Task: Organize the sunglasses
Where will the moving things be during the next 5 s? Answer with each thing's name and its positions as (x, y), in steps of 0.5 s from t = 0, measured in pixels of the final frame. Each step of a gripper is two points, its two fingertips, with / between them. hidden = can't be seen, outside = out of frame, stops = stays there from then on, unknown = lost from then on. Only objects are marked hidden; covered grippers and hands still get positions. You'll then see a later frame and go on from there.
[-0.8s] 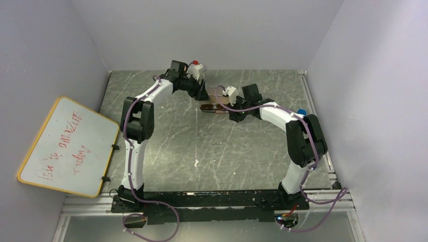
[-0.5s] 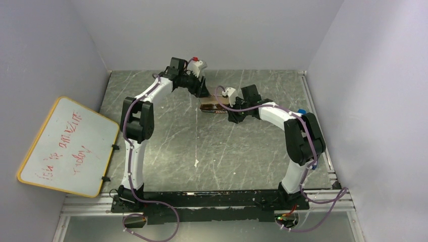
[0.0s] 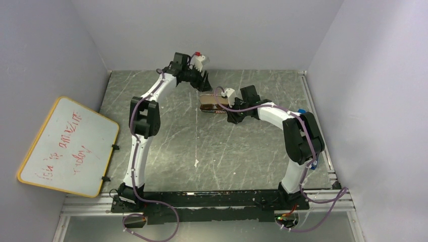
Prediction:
robot's left gripper: (206, 84)/(213, 90) (207, 95)/(212, 99) (208, 96)/(213, 100) (212, 99)/(216, 103) (213, 99)/(216, 103) (213, 100)/(216, 103) (213, 100)/(215, 102) (214, 100)/(215, 102) (214, 101)/(215, 102) (215, 104)/(216, 105) (217, 111)/(218, 112)
robot's right gripper: (227, 121)/(229, 118) (222, 124)/(224, 122) (217, 125)/(221, 122) (217, 121)/(221, 119) stops

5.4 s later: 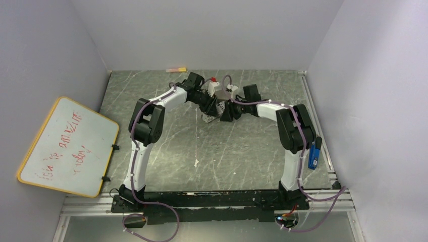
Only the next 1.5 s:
robot's left gripper: (217, 114)/(218, 116) (210, 102)/(216, 112) (198, 116)/(205, 131) (175, 116)/(186, 132)
robot's right gripper: (220, 119)/(224, 116) (228, 110)/(234, 101) (242, 116)/(254, 99) (254, 133)/(270, 116)

